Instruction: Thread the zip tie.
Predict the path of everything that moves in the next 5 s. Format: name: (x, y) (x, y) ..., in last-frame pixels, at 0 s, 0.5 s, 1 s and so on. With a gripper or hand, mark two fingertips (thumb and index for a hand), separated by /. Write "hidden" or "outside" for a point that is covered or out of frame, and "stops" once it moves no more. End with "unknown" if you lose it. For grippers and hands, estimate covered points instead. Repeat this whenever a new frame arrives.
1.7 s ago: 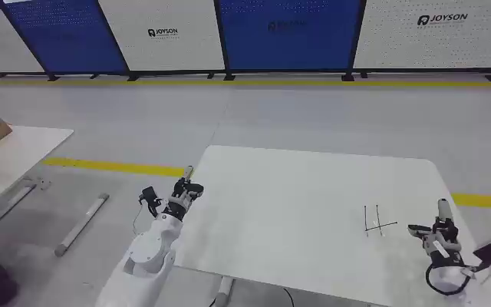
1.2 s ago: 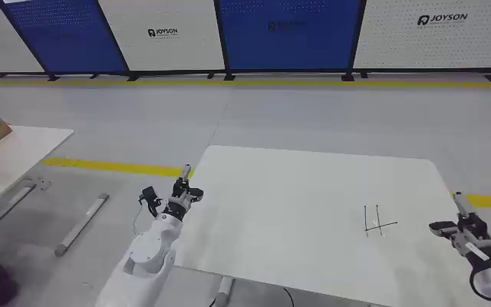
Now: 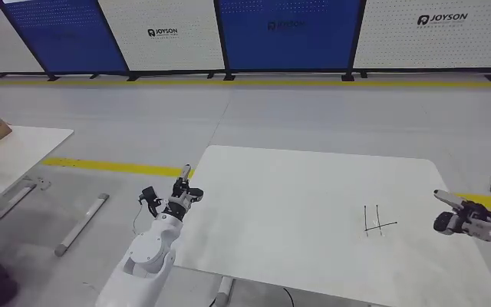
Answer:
robot's right gripper: (435, 192)/(433, 221) (405, 194)/(412, 226) (404, 200)/(413, 228) (394, 211)/(410, 228) (388, 212)/(401, 232) (387, 209)/(403, 230) (380, 213)/(399, 232) (383, 209)/(399, 226) (385, 214)/(396, 226) (388, 219)/(392, 224) (390, 222)/(390, 222)

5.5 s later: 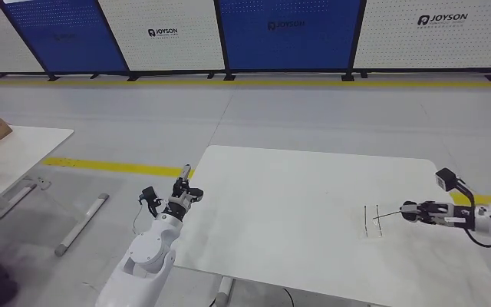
black zip tie: (389, 214) (384, 222) (361, 211) (351, 211) (351, 209) (332, 202) (309, 195) (292, 191) stops
robot's left gripper: (197, 190)/(187, 164) (197, 190)/(187, 164) (197, 190)/(187, 164) (212, 187)/(202, 162) (245, 200)/(249, 180) (259, 207)/(266, 187) (261, 202)/(266, 179) (282, 222)/(289, 198) (282, 208)/(282, 181) (283, 209)/(284, 181) (283, 204)/(284, 177)
robot's right gripper: (399, 209)/(399, 209) (395, 216)/(395, 216) (363, 206)/(363, 207) (364, 206)/(364, 206) (364, 206)/(364, 206) (330, 193)/(330, 193) (324, 191)/(324, 191) (303, 189)/(303, 189) (301, 188)/(301, 188) stops

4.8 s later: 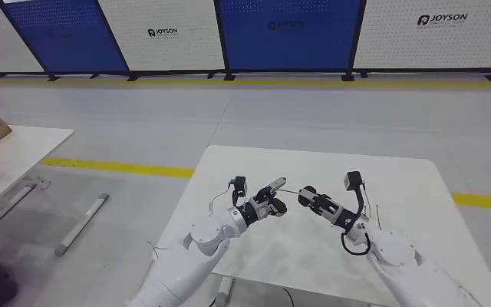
black zip tie: (289, 192) (289, 192) (286, 193) (285, 193) (285, 193) (285, 193) (286, 193) (287, 193) (287, 192) (283, 192) (278, 191)
robot's left gripper: (283, 204)/(284, 177) (283, 204)/(284, 177) (287, 201)/(287, 175) (290, 204)/(293, 179) (292, 190)/(292, 187) (292, 189)/(292, 189) (294, 195)/(295, 191) (290, 196)/(292, 185) (292, 189)/(292, 189) (286, 189)/(287, 189) (284, 188)/(284, 188)
robot's right gripper: (299, 190)/(299, 190) (299, 190)/(299, 191) (297, 193)/(297, 193) (297, 193)/(297, 193) (297, 193)/(297, 193) (297, 193)/(297, 193) (299, 192)/(299, 192) (299, 193)/(299, 193) (298, 193)/(298, 193) (316, 191)/(316, 206) (319, 194)/(321, 212)

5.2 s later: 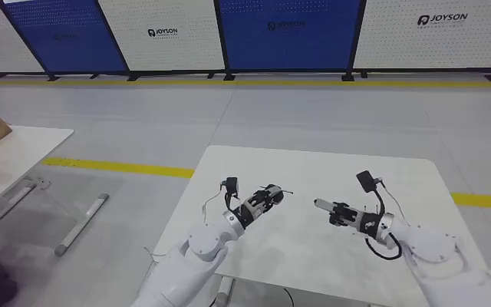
black zip tie: (276, 190) (279, 193) (280, 195) (279, 196) (278, 196) (267, 180) (266, 180) (272, 187) (275, 181) (282, 186) (288, 203)
robot's left gripper: (281, 186)/(281, 186) (284, 192)/(284, 191) (281, 192)/(281, 192) (282, 194)/(282, 194) (282, 194)/(282, 194) (271, 172)/(271, 172) (267, 174)/(267, 174) (275, 185)/(275, 185) (280, 169)/(280, 169) (285, 180)/(285, 180) (291, 203)/(292, 202)
robot's right gripper: (315, 201)/(329, 214) (322, 207)/(343, 214) (322, 207)/(343, 214) (339, 214)/(361, 214) (344, 218)/(374, 218) stops

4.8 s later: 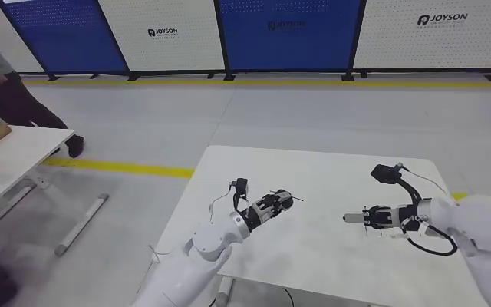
black zip tie: (287, 196) (290, 214) (288, 208) (288, 206) stops
hand on the right: outside (25, 76)/(30, 79) (48, 54)/(53, 58) (45, 59)/(49, 63) (42, 64)/(44, 69) (41, 67)/(41, 72) outside outside outside outside outside
robot's left gripper: (291, 192)/(291, 192) (295, 211)/(295, 211) (293, 205)/(293, 205) (293, 199)/(293, 199) stops
robot's right gripper: (344, 218)/(374, 218) (344, 218)/(374, 218) (344, 218)/(374, 218) (343, 218)/(374, 218) (351, 207)/(387, 206) (349, 206)/(386, 205) (344, 203)/(388, 206) (344, 212)/(387, 215) (343, 215)/(386, 218) (350, 214)/(382, 218) (357, 217)/(379, 221)

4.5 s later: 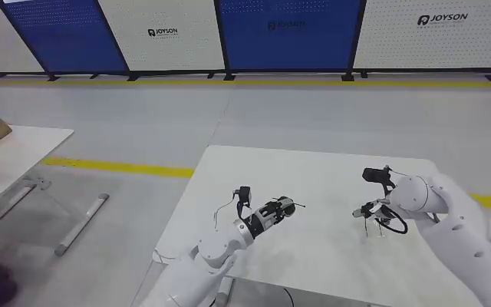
black zip tie: (366, 221) (366, 221) (366, 221) (366, 221) (365, 220) (364, 215) (358, 209) (351, 202) (336, 192) (336, 192) (330, 193)
robot's right gripper: (350, 214)/(382, 218) (357, 217)/(379, 221) (357, 219)/(375, 222) (357, 220)/(368, 223) (360, 222)/(364, 223) (361, 219)/(361, 219) (367, 207)/(368, 208) (347, 201)/(347, 201) (333, 190)/(333, 190) (333, 190)/(333, 190) (322, 190)/(322, 190)

